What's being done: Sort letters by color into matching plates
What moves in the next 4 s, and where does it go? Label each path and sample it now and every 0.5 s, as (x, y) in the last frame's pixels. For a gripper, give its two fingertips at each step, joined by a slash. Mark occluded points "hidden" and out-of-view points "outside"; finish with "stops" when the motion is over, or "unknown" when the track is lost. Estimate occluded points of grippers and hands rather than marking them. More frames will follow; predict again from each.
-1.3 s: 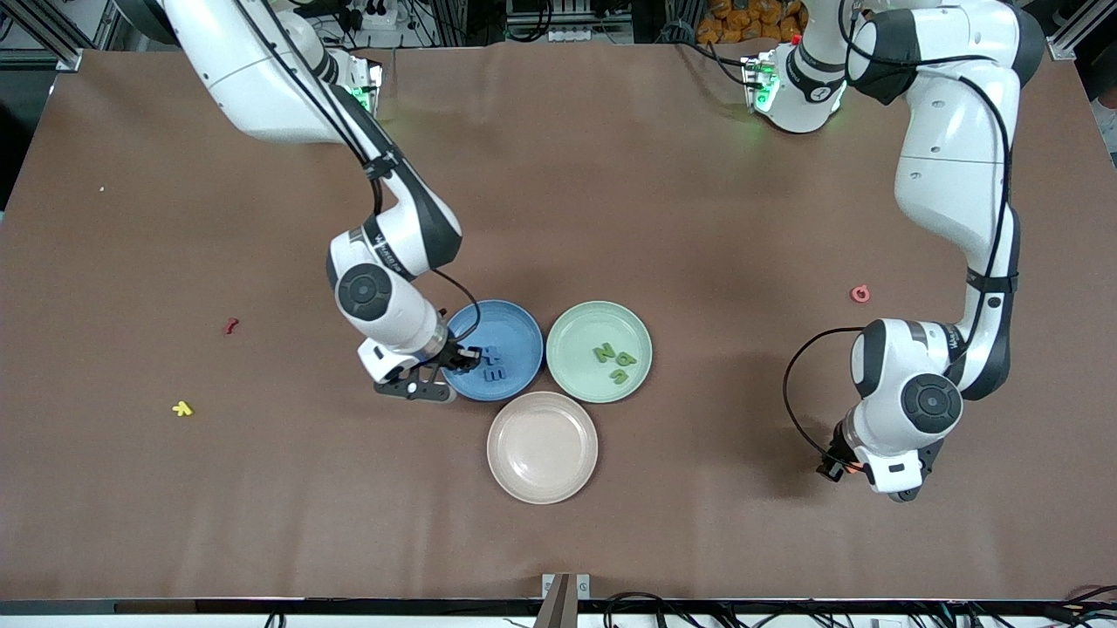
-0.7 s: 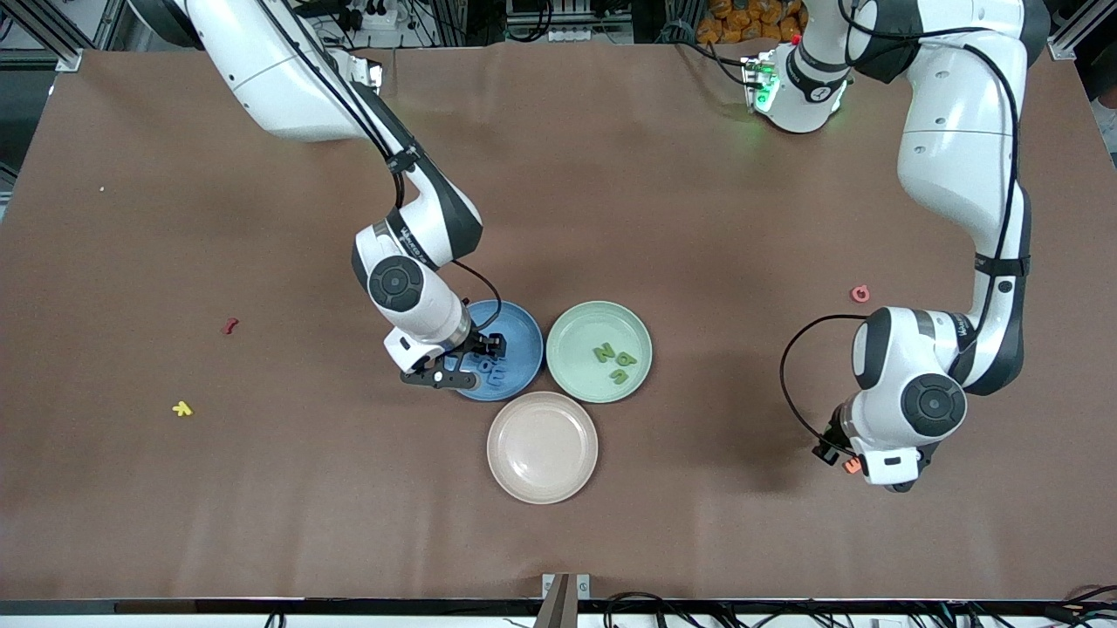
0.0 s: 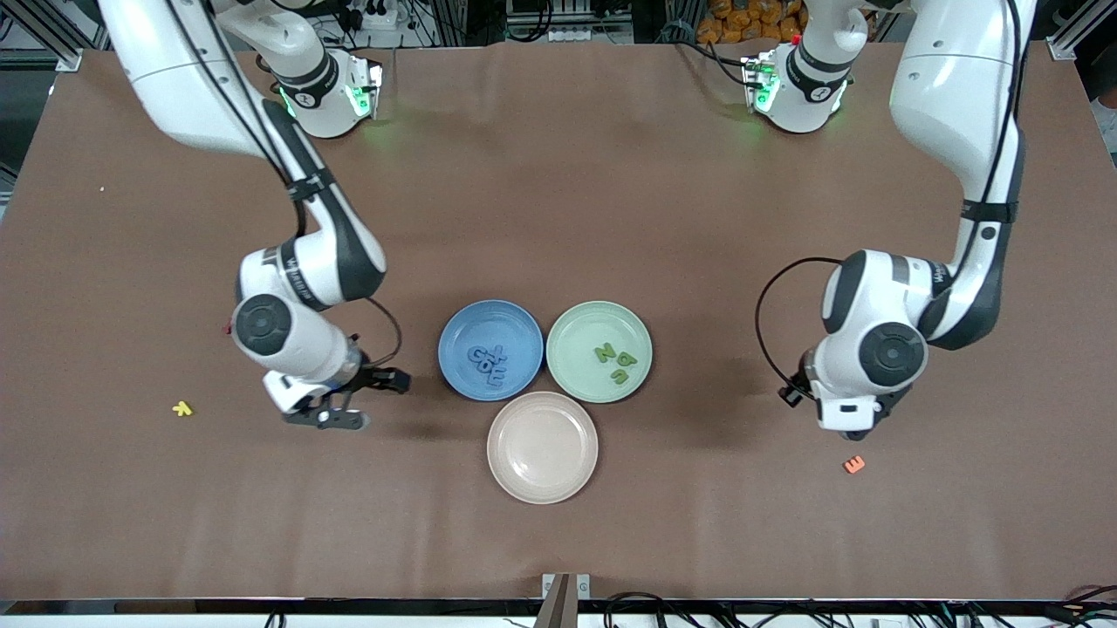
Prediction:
robot's left gripper: (793, 383)/(805, 370) (737, 368)/(749, 356) (680, 356)/(692, 344) (627, 339)/(639, 329) (632, 359)/(665, 331) (732, 387)/(772, 354) (767, 337)/(806, 306) (820, 313)/(872, 296) (851, 309)/(913, 299)
robot's right gripper: (356, 383)/(403, 387) (257, 407)/(305, 414) (188, 407)/(238, 414) (93, 354)/(155, 358) (39, 278)/(113, 282) (37, 241)/(115, 247) (57, 256)/(132, 263) stops

